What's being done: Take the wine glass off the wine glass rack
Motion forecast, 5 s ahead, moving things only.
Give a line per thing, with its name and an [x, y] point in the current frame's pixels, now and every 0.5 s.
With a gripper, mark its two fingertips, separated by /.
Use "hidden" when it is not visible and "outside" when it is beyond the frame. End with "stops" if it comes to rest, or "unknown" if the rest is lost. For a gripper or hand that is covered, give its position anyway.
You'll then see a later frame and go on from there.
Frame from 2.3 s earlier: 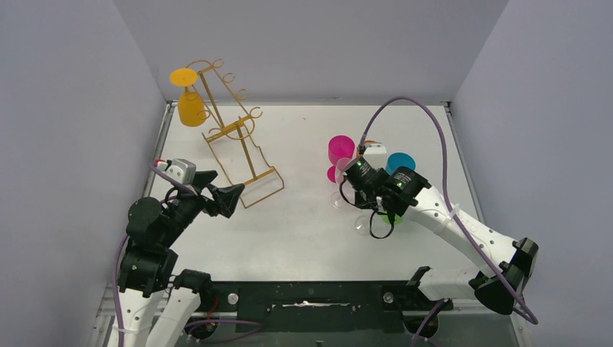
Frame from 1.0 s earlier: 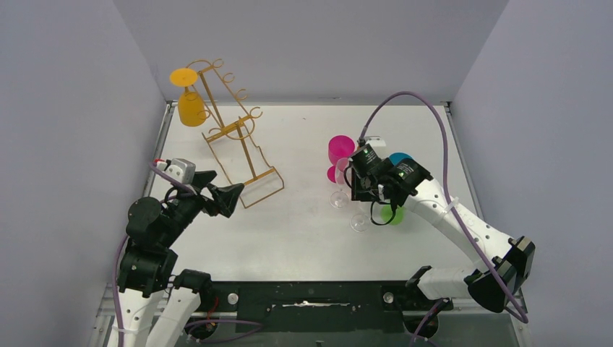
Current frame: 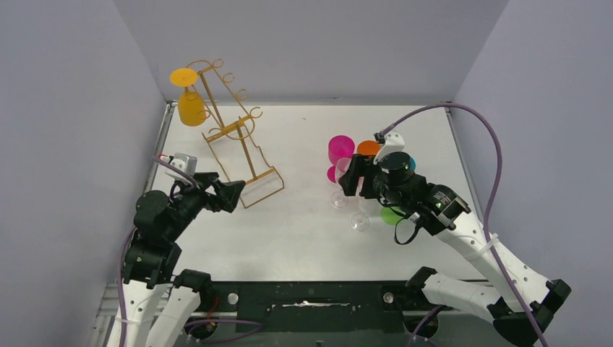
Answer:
yellow wine glass: [190, 100] [190, 100] [190, 100] [190, 100] [190, 100] [190, 100] [190, 100] [189, 100] [184, 96] [184, 94] [177, 90]
robot's left gripper: [220, 173]/[244, 180] [213, 182]/[236, 178] [202, 206]/[223, 189] [161, 162]/[173, 139] [146, 93]/[156, 76] [159, 90]/[167, 76] [171, 84]/[176, 75] [173, 82]/[175, 79] [174, 76]/[174, 76] [174, 75]/[174, 75] [166, 71]/[166, 71]
robot's right gripper: [341, 180]/[362, 180] [330, 169]/[353, 168] [344, 163]/[370, 163] [372, 159]/[401, 159] [355, 167]/[385, 167] [350, 170]/[379, 169] [350, 170]/[378, 170] stops

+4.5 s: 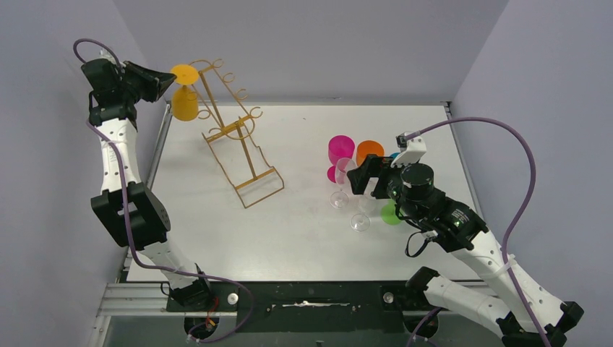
yellow wine glass: [184, 94] [177, 90] [175, 93] [172, 97] [166, 101] [181, 138] [195, 177] [228, 201] [264, 210] [287, 201] [296, 194]
robot's left gripper: [174, 75]/[174, 75] [166, 71]/[166, 71] [164, 71]/[164, 71] [158, 78]/[158, 78] [152, 82]/[152, 82] [174, 124]/[174, 124] [189, 161]/[189, 161] [229, 192]/[229, 192] [262, 212]/[262, 212] [283, 202]/[283, 202] [287, 192]/[287, 192]
robot's right gripper: [349, 173]/[377, 173] [349, 173]/[377, 174] [350, 174]/[378, 175] [350, 174]/[378, 175] [349, 175]/[377, 176] [347, 173]/[375, 174] [343, 170]/[371, 171] [340, 166]/[366, 169] [329, 166]/[353, 166] [306, 183]/[323, 177] [296, 198]/[300, 194]

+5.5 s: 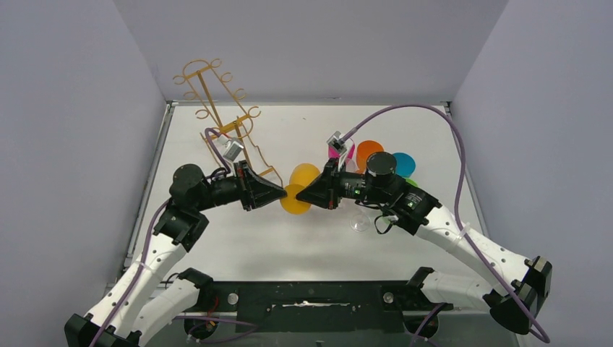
yellow wine glass: [301, 188] [304, 176] [303, 175] [301, 186] [301, 198] [301, 209] [303, 207] [304, 205] [311, 205] [324, 206] [330, 205]
robot's left gripper: [287, 192]/[287, 192] [288, 197]/[290, 201] [299, 197]/[299, 197] [291, 223]/[291, 223] [286, 243]/[286, 243] [285, 248]/[285, 248] [286, 247]/[286, 247] [286, 248]/[286, 248] [284, 235]/[281, 256] [277, 211]/[284, 234] [255, 192]/[272, 205]
robot's right gripper: [298, 194]/[298, 194] [299, 187]/[299, 187] [299, 186]/[299, 186] [321, 169]/[331, 162] [325, 169]/[338, 166] [311, 184]/[320, 182] [302, 189]/[308, 187] [302, 188]/[303, 188] [299, 193]/[299, 192] [306, 202]/[306, 202] [314, 198]/[314, 197]

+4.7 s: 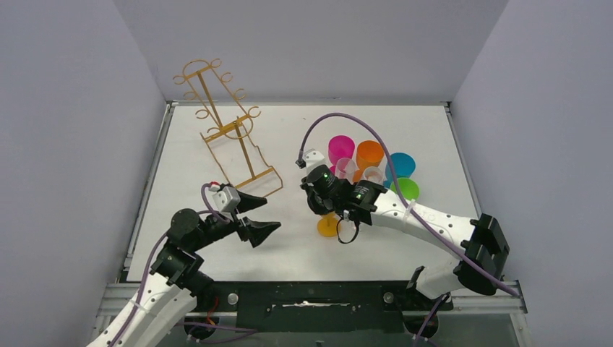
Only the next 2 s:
robot's left gripper: [269, 202]/[280, 222] [241, 182]/[262, 190] [209, 180]/[235, 176] [188, 181]/[217, 172] [142, 148]/[173, 129]
robot's right gripper: [312, 200]/[312, 200] [314, 199]/[317, 197] [315, 187]/[334, 179] [398, 140]/[429, 149] [428, 124]/[462, 135]

